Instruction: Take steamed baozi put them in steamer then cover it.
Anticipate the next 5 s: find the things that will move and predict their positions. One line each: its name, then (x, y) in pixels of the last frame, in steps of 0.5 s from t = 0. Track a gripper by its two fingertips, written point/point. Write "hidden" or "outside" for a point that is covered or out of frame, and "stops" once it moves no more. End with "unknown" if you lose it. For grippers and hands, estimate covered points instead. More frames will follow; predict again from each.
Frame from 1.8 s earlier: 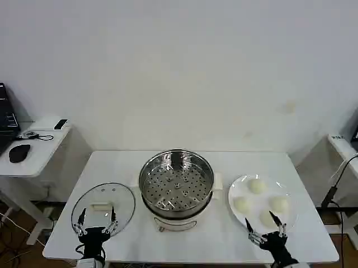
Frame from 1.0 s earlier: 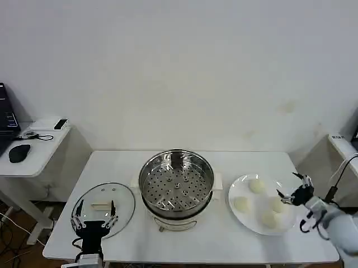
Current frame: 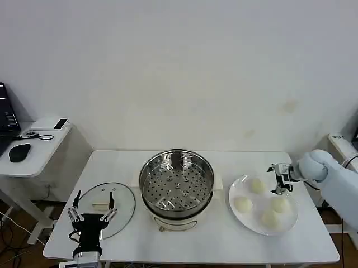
white baozi: (257, 186) (257, 186) (257, 186) (258, 183) (243, 160) (223, 132) (205, 143) (188, 154) (171, 165) stops
robot's left gripper: (85, 190)/(112, 191) (85, 189)/(112, 191) (86, 191)/(113, 192) (87, 190)/(113, 192) (88, 191)/(114, 193) (85, 191)/(112, 193) (79, 191)/(106, 192) (74, 190)/(101, 191) (73, 190)/(100, 191) (74, 190)/(102, 191) (73, 184)/(101, 186)
robot's right gripper: (267, 192)/(264, 175) (259, 192)/(257, 176) (256, 192)/(255, 180) (257, 189)/(256, 181) (253, 169)/(251, 159) (219, 140)/(215, 129) (191, 155)/(183, 146) (176, 165)/(166, 159) (176, 170)/(163, 164) (179, 167)/(162, 160) (200, 158)/(186, 145)

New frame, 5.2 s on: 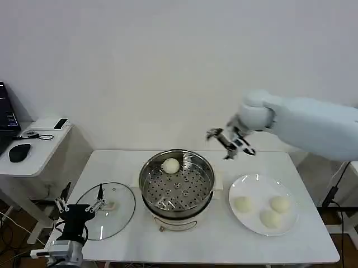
white baozi: (242, 204) (242, 204) (242, 204) (242, 204) (242, 203) (226, 189) (207, 173) (188, 156) (162, 168) (153, 179) (155, 181)
robot's left gripper: (74, 181)/(101, 182) (77, 185)/(102, 186) (80, 189)/(104, 189) (79, 191)/(103, 192) (78, 191)/(101, 192) (77, 189)/(101, 190) stops
robot's right gripper: (223, 162)/(210, 148) (257, 191)/(248, 173) (257, 210)/(251, 192) (247, 214)/(242, 196) (242, 212)/(239, 199) (246, 206)/(242, 193) (236, 170)/(232, 157) (191, 159)/(189, 144) (156, 180)/(154, 165) (151, 190)/(149, 176) (154, 191)/(152, 173)

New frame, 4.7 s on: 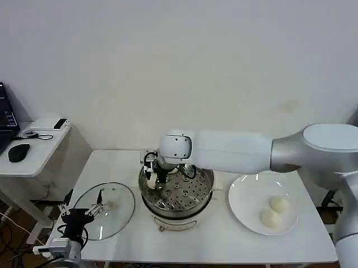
white baozi: (270, 219) (270, 219) (270, 219) (270, 219) (270, 219) (270, 219) (270, 218) (270, 218) (265, 201) (257, 173) (227, 171)
robot's left gripper: (76, 187)/(101, 188) (77, 188)/(101, 188) (80, 188)/(104, 188) (84, 186)/(108, 187) (85, 188)/(109, 190) (86, 192)/(109, 193) (84, 193)/(107, 194) (84, 192)/(107, 193) (83, 192)/(107, 193) (82, 191)/(106, 193) (79, 192)/(103, 193)
robot's right gripper: (153, 190)/(152, 176) (154, 191)/(153, 173) (171, 178)/(168, 159) (218, 175)/(214, 155) (256, 195)/(251, 176) (274, 219)/(267, 200) (276, 229)/(268, 210) (272, 228)/(266, 214) (272, 223)/(267, 209) (262, 185)/(257, 171) (225, 167)/(217, 153)

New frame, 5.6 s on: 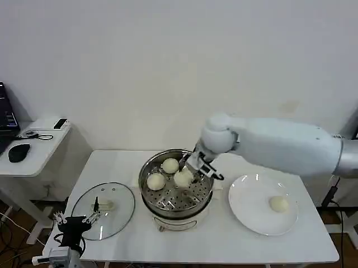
white baozi: (183, 178) (179, 190) (175, 199) stops
white baozi: (279, 204) (279, 204) (279, 204) (279, 204) (279, 204) (279, 204) (279, 204) (279, 204) (275, 197) (266, 180) (257, 163)
robot's left gripper: (72, 195)/(97, 195) (72, 196)/(97, 196) (72, 196)/(97, 196) (75, 193)/(100, 194) (80, 190)/(104, 191) (80, 188)/(104, 190) (79, 189)/(103, 190) (77, 190)/(101, 191) (77, 191)/(100, 192) (76, 190)/(100, 191) (77, 187)/(101, 188)
robot's right gripper: (190, 187)/(178, 177) (183, 203)/(169, 194) (185, 207)/(167, 197) (193, 185)/(178, 171) (238, 177)/(228, 160) (273, 196)/(266, 178) (285, 209)/(279, 191) (283, 213)/(278, 196) (280, 213)/(277, 199) (280, 207)/(277, 193) (256, 173)/(254, 159)

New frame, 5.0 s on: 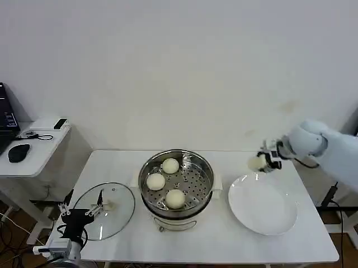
white baozi: (257, 163) (211, 155) (190, 166) (190, 172) (191, 178) stops
robot's left gripper: (77, 187)/(101, 188) (77, 186)/(101, 187) (75, 186)/(100, 187) (75, 187)/(99, 187) (75, 188)/(99, 188) (75, 187)/(100, 188) (75, 188)/(99, 188) (75, 187)/(97, 195) (92, 197)/(101, 208) (101, 199)/(105, 211) (101, 197)/(103, 208)
robot's right gripper: (256, 173)/(254, 159) (211, 165)/(209, 150) (190, 176)/(189, 161) (189, 185)/(188, 170) (191, 187)/(189, 169) (184, 170)/(185, 150) (176, 142)/(186, 123) (227, 137)/(248, 127) (275, 160)/(301, 156) (285, 174)/(311, 171) (285, 180)/(311, 177)

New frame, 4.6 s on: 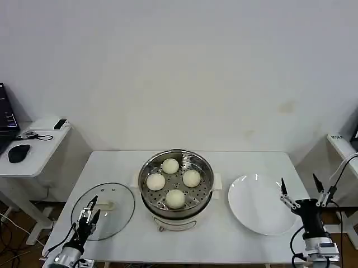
glass lid with cream handle: (103, 211) (103, 211) (103, 211) (100, 208) (94, 203) (83, 192) (89, 178) (115, 171) (142, 170) (166, 173) (175, 178)
robot's left gripper: (101, 199)/(104, 211) (101, 195)/(103, 207) (103, 194)/(103, 194) (102, 194)/(102, 194) (100, 189)/(100, 189) (84, 176)/(84, 176) (84, 160)/(84, 160) (112, 152)/(112, 152) (139, 152)/(139, 152) (168, 154)/(168, 154) (178, 160)/(178, 160)
robot's right gripper: (285, 176)/(311, 172) (283, 181)/(310, 178) (281, 185)/(307, 182) (278, 183)/(303, 180) (276, 182)/(301, 178) (277, 183)/(302, 179) (276, 184)/(301, 180) (273, 185)/(297, 180) (263, 186)/(286, 181) (259, 187)/(282, 183) (256, 188)/(279, 183)

